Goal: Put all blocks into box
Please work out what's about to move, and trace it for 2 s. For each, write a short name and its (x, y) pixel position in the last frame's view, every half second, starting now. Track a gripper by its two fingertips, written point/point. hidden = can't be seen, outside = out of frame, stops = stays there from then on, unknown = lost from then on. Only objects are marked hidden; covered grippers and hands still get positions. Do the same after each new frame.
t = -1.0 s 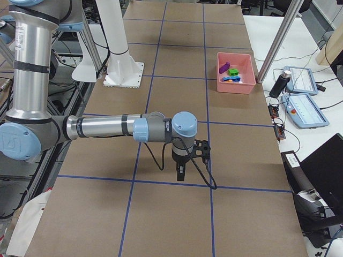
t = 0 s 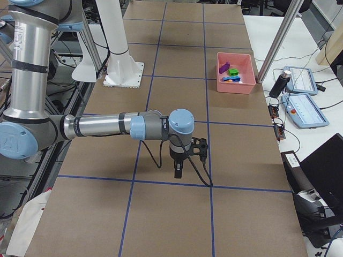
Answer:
robot's right gripper: (179, 157)/(178, 176) (183, 155)/(183, 173) (186, 153)/(186, 170) (188, 150)/(188, 168) (188, 150)/(187, 167)

